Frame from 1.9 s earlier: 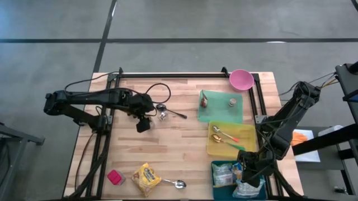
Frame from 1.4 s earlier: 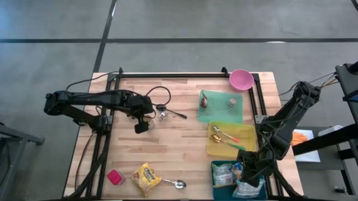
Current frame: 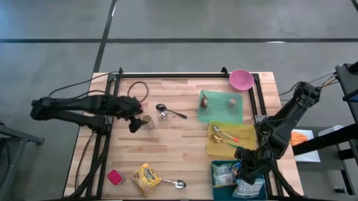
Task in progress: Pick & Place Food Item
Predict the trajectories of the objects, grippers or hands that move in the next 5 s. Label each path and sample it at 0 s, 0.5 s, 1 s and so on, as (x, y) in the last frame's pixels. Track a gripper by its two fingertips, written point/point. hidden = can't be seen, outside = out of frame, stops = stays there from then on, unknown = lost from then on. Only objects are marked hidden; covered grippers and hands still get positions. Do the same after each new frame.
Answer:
robot's left gripper: (143, 112)/(147, 123) (137, 111)/(143, 121) (140, 113)/(145, 123) (142, 115)/(145, 126) (142, 116)/(144, 128) (144, 117)/(147, 127) (144, 118)/(147, 129) (145, 119)/(148, 130) (147, 119)/(150, 129) (150, 119)/(154, 129) (152, 119)/(156, 129)

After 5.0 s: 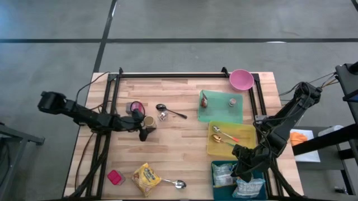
spice jar with tan lid: (150, 124) (150, 124) (151, 124) (154, 126) (159, 130) (161, 133) (161, 134) (164, 136) (169, 139) (171, 141) (173, 138)
robot's left gripper: (152, 119)/(156, 129) (153, 118)/(157, 129) (153, 119)/(157, 127) (158, 126)/(160, 134) (166, 129)/(165, 139) (165, 130)/(166, 138) (164, 131)/(166, 138) (170, 136)/(171, 143) (176, 137)/(177, 145) (176, 139)/(176, 147) (177, 136)/(178, 143)
robot's right gripper: (231, 176)/(233, 172) (231, 176)/(233, 172) (231, 176)/(233, 172) (231, 176)/(233, 172) (231, 176)/(233, 172) (230, 174)/(231, 170) (223, 166)/(224, 162) (210, 145)/(213, 142) (205, 139)/(211, 134) (197, 134)/(200, 125) (187, 135)/(190, 123)

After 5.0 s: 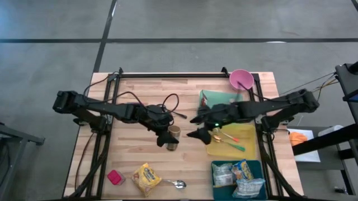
robot's left gripper: (177, 136)/(178, 143) (176, 141)/(176, 148) (176, 141)/(175, 149) (176, 141)/(175, 149) (176, 140)/(176, 148) (178, 138)/(177, 146) (178, 138)/(177, 147) stops
robot's right gripper: (187, 135)/(190, 123) (177, 144)/(176, 129) (173, 146)/(172, 131) (173, 143)/(173, 129) (174, 141)/(175, 127) (173, 142)/(175, 129) (172, 143)/(174, 130) (172, 142)/(174, 130) (172, 140)/(173, 132) stops

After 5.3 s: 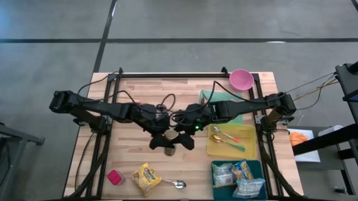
spice jar with tan lid: (170, 142) (175, 140) (182, 131) (201, 115) (208, 110) (212, 108) (210, 109) (208, 110) stops
robot's left gripper: (175, 139)/(174, 148) (171, 134)/(169, 144) (163, 124)/(162, 134) (155, 113)/(157, 123) (156, 112)/(158, 121) (152, 105)/(155, 114) (149, 103)/(151, 113) stops
robot's right gripper: (171, 142)/(172, 134) (175, 139)/(176, 131) (182, 132)/(184, 124) (201, 116)/(206, 110) (211, 109)/(217, 104) (209, 108)/(216, 103) (206, 108)/(213, 103) (202, 109)/(210, 105) (202, 110)/(210, 106) (201, 111)/(210, 106) (200, 113)/(209, 107)

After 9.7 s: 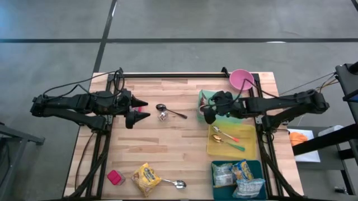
small glass shaker: (163, 116) (163, 116) (163, 116) (163, 116) hidden (163, 116) (163, 116) (163, 116) (164, 122) (169, 143) (176, 166)
dark metal spoon: (170, 111) (170, 111) (170, 111) (170, 111) (170, 111) (170, 111) (170, 111) (170, 111) (170, 112) (169, 113) (173, 122)
robot's left gripper: (148, 104)/(151, 114) (148, 104)/(151, 114) (149, 100)/(151, 109) (161, 102)/(164, 111) (166, 102)/(171, 111) (171, 102)/(176, 112) (172, 106)/(173, 114) (171, 109)/(171, 118) (171, 115)/(171, 118) (172, 114)/(172, 114) (176, 123)/(176, 123)
robot's right gripper: (201, 108)/(210, 100) (201, 114)/(207, 104) (200, 110)/(206, 100) (200, 110)/(206, 100) (200, 113)/(205, 103) (200, 115)/(205, 104) (201, 117)/(205, 106) (201, 117)/(205, 106) (201, 119)/(205, 108) stops

